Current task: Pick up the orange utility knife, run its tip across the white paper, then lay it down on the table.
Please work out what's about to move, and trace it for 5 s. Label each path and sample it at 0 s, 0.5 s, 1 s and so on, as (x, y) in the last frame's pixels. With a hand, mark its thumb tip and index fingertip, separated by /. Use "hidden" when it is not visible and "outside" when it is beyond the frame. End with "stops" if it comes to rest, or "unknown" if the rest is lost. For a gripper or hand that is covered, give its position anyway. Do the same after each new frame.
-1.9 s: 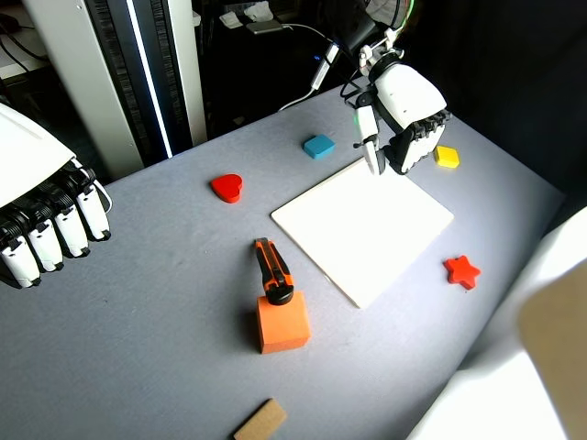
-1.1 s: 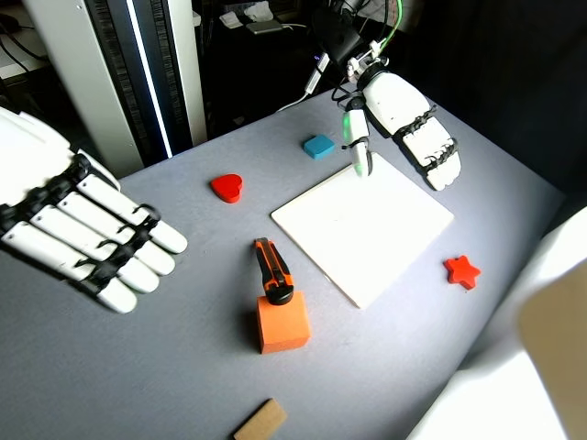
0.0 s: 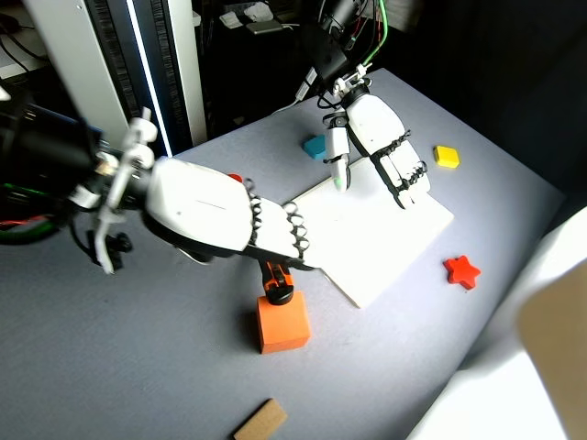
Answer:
orange and black utility knife: (274, 271) (274, 271) (274, 271) (274, 271) (274, 271) (276, 269) hidden hidden hidden hidden (396, 231)
orange cube: (283, 322) (283, 322) (283, 322) (283, 322) (283, 322) (272, 326) (252, 327) (244, 325) stops
left robot hand: (205, 259)/(300, 220) (237, 267)/(328, 234) (245, 277)/(329, 242) (248, 285)/(330, 250) (251, 292)/(330, 258) (258, 284)/(306, 261) (262, 276)/(292, 252) (293, 276)/(323, 247) (331, 272)/(358, 243) (361, 266)/(381, 237) (384, 263)/(399, 233)
right robot hand: (342, 190)/(405, 208) (336, 193)/(395, 214) (335, 194)/(395, 215) (334, 194)/(393, 216) (332, 195)/(392, 217) (332, 195)/(391, 218) (331, 195)/(391, 218) (359, 201)/(420, 220) (394, 203)/(456, 217) (422, 199)/(483, 209) (438, 197)/(498, 203)

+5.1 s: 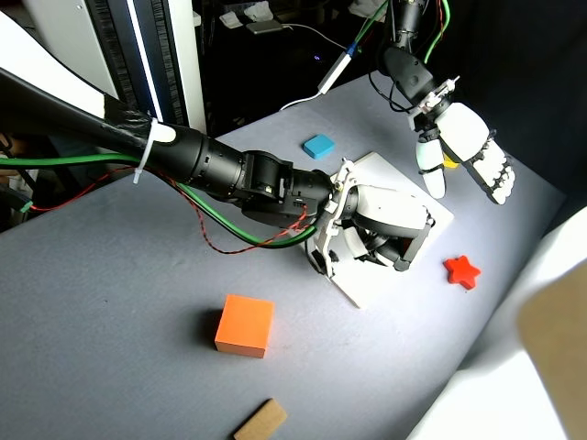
orange and black utility knife: (396, 231) (402, 232) (398, 234) (388, 248) (371, 269) hidden hidden (256, 236) (253, 244) (249, 256) (244, 268)
left robot hand: (386, 263)/(402, 233) (394, 267)/(408, 234) (390, 269)/(404, 236) (382, 283)/(397, 249) (360, 310)/(379, 271) (380, 262)/(398, 229) (325, 263)/(348, 233) (271, 264)/(298, 237) (245, 260)/(282, 238) (237, 254)/(290, 236) (229, 248)/(297, 235)
right robot hand: (438, 197)/(498, 203) (437, 198)/(496, 205) (436, 200)/(496, 206) (438, 199)/(497, 205) (436, 200)/(495, 207) (436, 200)/(495, 206) (407, 206)/(467, 220) (379, 212)/(439, 233) (366, 214)/(425, 238) (362, 214)/(421, 238) (358, 214)/(417, 238)

